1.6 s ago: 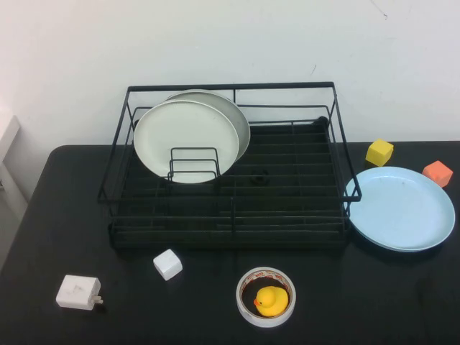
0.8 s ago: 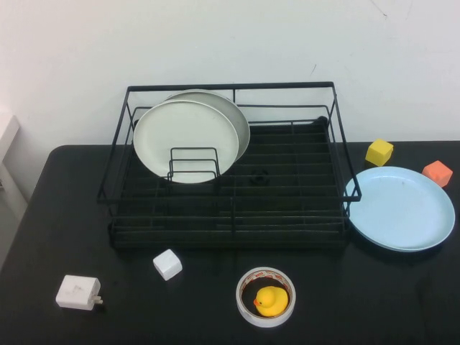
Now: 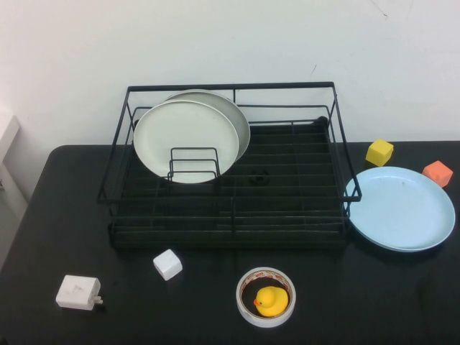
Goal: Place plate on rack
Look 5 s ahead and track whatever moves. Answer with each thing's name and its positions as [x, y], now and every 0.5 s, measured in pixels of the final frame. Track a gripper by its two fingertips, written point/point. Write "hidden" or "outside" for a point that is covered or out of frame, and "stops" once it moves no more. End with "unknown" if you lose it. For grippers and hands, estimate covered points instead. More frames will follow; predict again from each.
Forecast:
right gripper: outside outside outside outside outside outside [449, 182]/[448, 213] [441, 192]/[441, 222] [439, 192]/[442, 219] [435, 197]/[439, 222] [436, 192]/[446, 214]

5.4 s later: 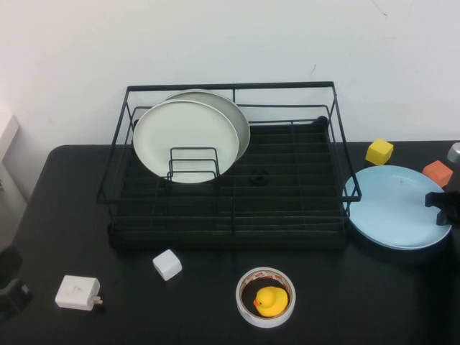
light blue plate: [398, 208] [405, 203] [459, 120] [407, 96] [273, 203] [241, 200] [227, 214] [213, 227] [135, 202] [103, 121] [137, 99]
left gripper: [20, 256]/[14, 249] [22, 259]/[15, 253] [41, 281]/[34, 276] [124, 262]/[115, 253] [148, 260]/[137, 249] [147, 261]/[136, 251] [129, 250]/[119, 241] [112, 238]/[101, 231] [35, 169]/[24, 163] [17, 50]/[7, 42] [108, 20]/[100, 10]
right gripper: [425, 200]/[437, 220] [441, 183]/[454, 204] outside [459, 90]/[459, 93] [339, 145]/[351, 137] [304, 146]/[315, 133] [283, 156]/[294, 134] [262, 166]/[272, 134] [292, 96]/[309, 60] [378, 13]/[394, 0] [420, 247]/[425, 239]

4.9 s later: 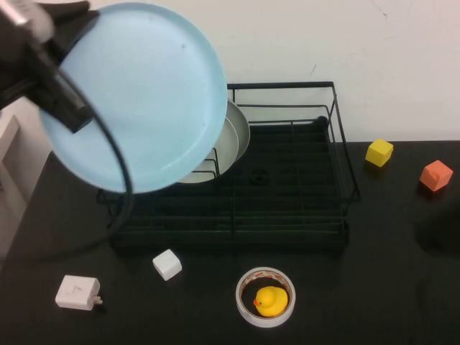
light blue plate: [133, 98] [155, 104] [178, 99] [190, 106] [191, 103] [191, 109] [188, 114] [182, 78] [164, 30] [185, 0] [227, 1]
left gripper: [97, 15]/[88, 5] [152, 39]/[148, 30] [188, 44]/[187, 34] [201, 56]/[200, 48] [203, 55]/[202, 48] [203, 63]/[202, 55] [199, 66]/[198, 59] [191, 28]/[190, 19] outside outside outside
right gripper: [418, 236]/[424, 227] [425, 294]/[428, 286] [427, 297]/[429, 288] [428, 286]/[429, 277] [427, 282]/[429, 272] [425, 274]/[427, 265] [423, 264]/[425, 256] [419, 243]/[421, 234] [408, 223]/[411, 214] [365, 163]/[369, 153] [321, 75]/[327, 62]

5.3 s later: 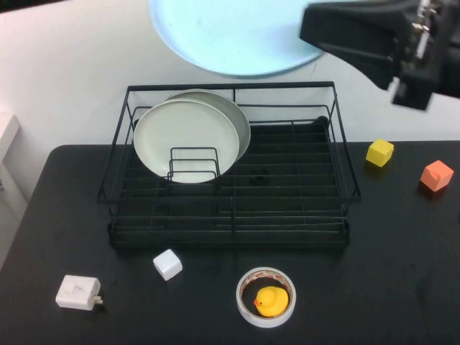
light blue plate: [247, 2] [240, 8] [234, 14] [227, 17] [222, 18] [224, 29] [227, 34] [232, 33] [234, 40] [233, 45] [231, 47]
left gripper: outside outside outside outside outside [161, 0]/[154, 0] [157, 1]/[147, 3] [159, 11]/[148, 14] [172, 30]/[164, 31] [177, 37]/[171, 36] [183, 25]/[178, 26]
right gripper: [301, 27]/[308, 13] [292, 58]/[298, 43] [283, 88]/[288, 74] [297, 75]/[301, 65] [301, 32]/[309, 32] [268, 56]/[277, 57] [279, 42]/[285, 43] [287, 42]/[292, 42] [288, 48]/[294, 47] [304, 43]/[312, 41] [371, 92]/[376, 86]

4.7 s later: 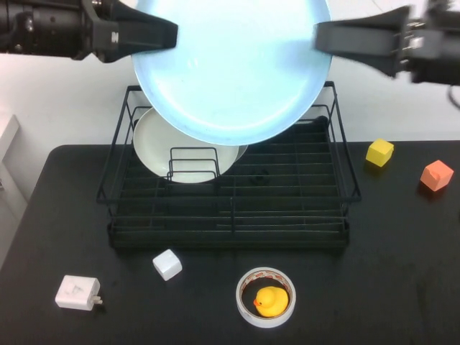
light blue plate: [231, 47] [230, 46] [206, 102] [206, 116] [205, 128] [199, 154] stops
left gripper: [177, 36]/[171, 34] [188, 17]/[183, 20] [189, 75]/[184, 67] [191, 90]/[186, 82] [192, 101]/[186, 91] [189, 104]/[175, 91] [169, 50]/[155, 41] [118, 23]/[107, 20] [95, 125]/[86, 119] [72, 227]/[65, 218] [80, 297]/[74, 287]
right gripper: [315, 37]/[323, 34] [409, 129]/[410, 121] [415, 155]/[416, 147] [414, 198]/[414, 190] [411, 192]/[411, 185] [406, 179]/[406, 172] [406, 162]/[408, 155] outside outside outside outside

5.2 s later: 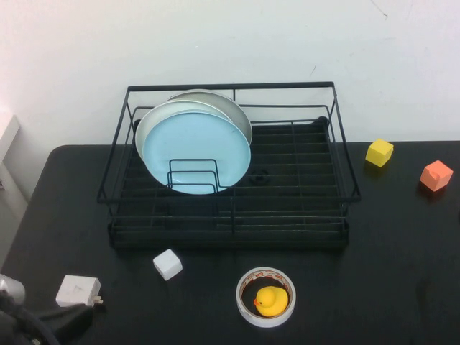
left gripper: [92, 316]/[85, 306] [39, 315]/[32, 307] outside outside outside outside outside outside outside outside outside

